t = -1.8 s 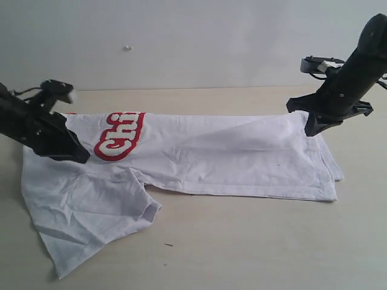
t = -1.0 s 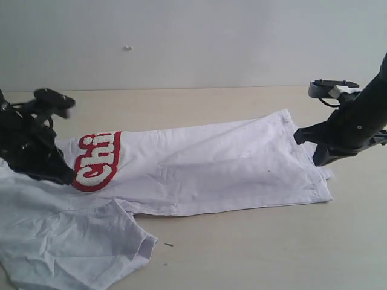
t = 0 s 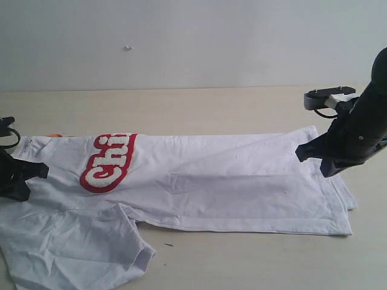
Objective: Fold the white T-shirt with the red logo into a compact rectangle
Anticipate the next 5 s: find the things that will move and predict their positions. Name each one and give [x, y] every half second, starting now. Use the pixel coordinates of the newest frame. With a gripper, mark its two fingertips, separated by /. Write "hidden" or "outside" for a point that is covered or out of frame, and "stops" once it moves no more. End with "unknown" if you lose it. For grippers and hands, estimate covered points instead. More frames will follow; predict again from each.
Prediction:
white T-shirt with red logo: [155, 195] [155, 195] [155, 195] [156, 195] [156, 195] [156, 195] [156, 195] [177, 187] [186, 182] stops
robot's left gripper: [27, 197]/[28, 197] [40, 178]/[40, 178] [28, 184]/[29, 184] [81, 161]/[90, 164] [104, 264]/outside [104, 279]/outside outside [100, 179]/[100, 184] [145, 143]/[144, 150] [82, 125]/[89, 148] [42, 159]/[62, 164]
robot's right gripper: [324, 174]/[325, 174] [308, 160]/[310, 160] [310, 164]/[310, 164] [308, 148]/[308, 148] [299, 154]/[300, 154] [298, 167]/[298, 167] stops

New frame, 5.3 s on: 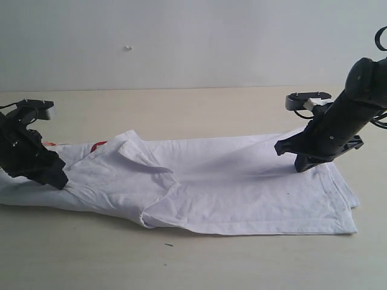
white T-shirt with red logo: [186, 182] [186, 182] [185, 183] [184, 184] [182, 188] [180, 190] [180, 190] [180, 190] [174, 191] [170, 189] [168, 188]
robot's left gripper: [50, 180]/[68, 184] [41, 174]/[65, 181] [32, 184]/[57, 191] [31, 199]/[45, 203] [7, 223]/[8, 224] outside/[12, 240] [14, 207]/[34, 213] [8, 238]/[9, 238] [41, 215]/[41, 216] [0, 184]/[8, 185] outside/[0, 177]
robot's right gripper: [297, 167]/[298, 167] [297, 168]/[297, 168] [296, 168]/[297, 168] [296, 168]/[296, 168] [295, 170]/[295, 170] [294, 169]/[295, 169] [294, 169]/[294, 169] [293, 169]/[293, 169] [290, 161]/[291, 161] [289, 169]/[289, 169] [289, 169]/[289, 169]

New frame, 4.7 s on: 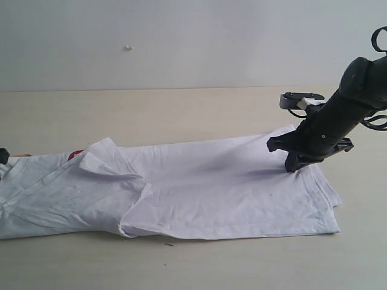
white T-shirt with red logo: [168, 188] [168, 188] [168, 188] [168, 188] [178, 182] [196, 170] [224, 179] [247, 187] stops
robot's left gripper: outside/[0, 183] outside outside/[7, 188] outside/[2, 201] [12, 151]/[18, 149] [106, 80]/[111, 78] [277, 108]/[284, 107] [263, 89]/[290, 86] [200, 172]/[201, 172] [180, 220]/[180, 220] [173, 147]/[173, 148]
robot's right gripper: [289, 169]/[289, 169] [289, 169]/[289, 169] [288, 168]/[288, 168] [287, 168]/[287, 168] [274, 138]/[285, 139] [307, 75]/[322, 77] [338, 38]/[358, 44] [334, 51]/[353, 56] [317, 133]/[336, 137] [315, 137]/[335, 141] [307, 162]/[329, 167]

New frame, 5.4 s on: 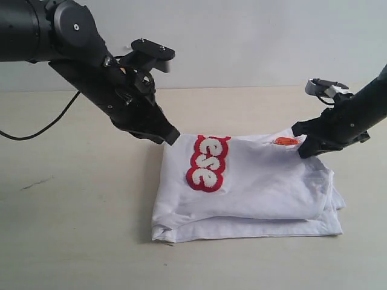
white T-shirt with red logo: [245, 187] [254, 174] [259, 166] [250, 167] [226, 177] [211, 185] [211, 184] stops
robot's left gripper: [165, 139]/[165, 139] [152, 132]/[152, 132] [151, 142]/[151, 142] [147, 156]/[147, 156] [152, 173]/[152, 174] [160, 212]/[160, 212] [172, 191]/[172, 191] [157, 191]/[157, 191] [157, 98]/[158, 98] [76, 44]/[76, 44] [25, 67]/[26, 67]
robot's right gripper: [301, 156]/[302, 156] [303, 97]/[310, 95] [299, 111]/[304, 110] [284, 159]/[285, 159] [252, 180]/[252, 180] [246, 169]/[247, 169] [262, 147]/[263, 147] [266, 142]/[266, 142] [269, 111]/[269, 111] stops

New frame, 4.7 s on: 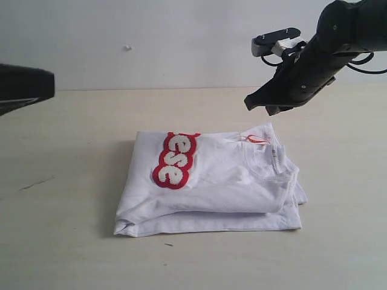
robot's left gripper: [52, 84]/[52, 85] [9, 50]/[9, 50] outside outside outside outside outside outside stops
robot's right gripper: [269, 111]/[269, 111] [269, 111]/[269, 111] [269, 111]/[269, 111] [269, 111]/[269, 111] [269, 111]/[269, 111] [269, 111]/[269, 111] [269, 110]/[269, 110] [269, 110]/[269, 110] [269, 110]/[269, 110] [269, 110]/[269, 110] [277, 69]/[277, 69]

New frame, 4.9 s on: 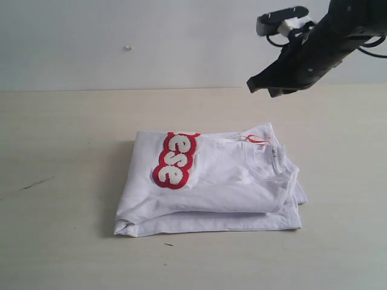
robot's right gripper: [271, 93]/[271, 93] outside outside outside outside outside outside outside stops

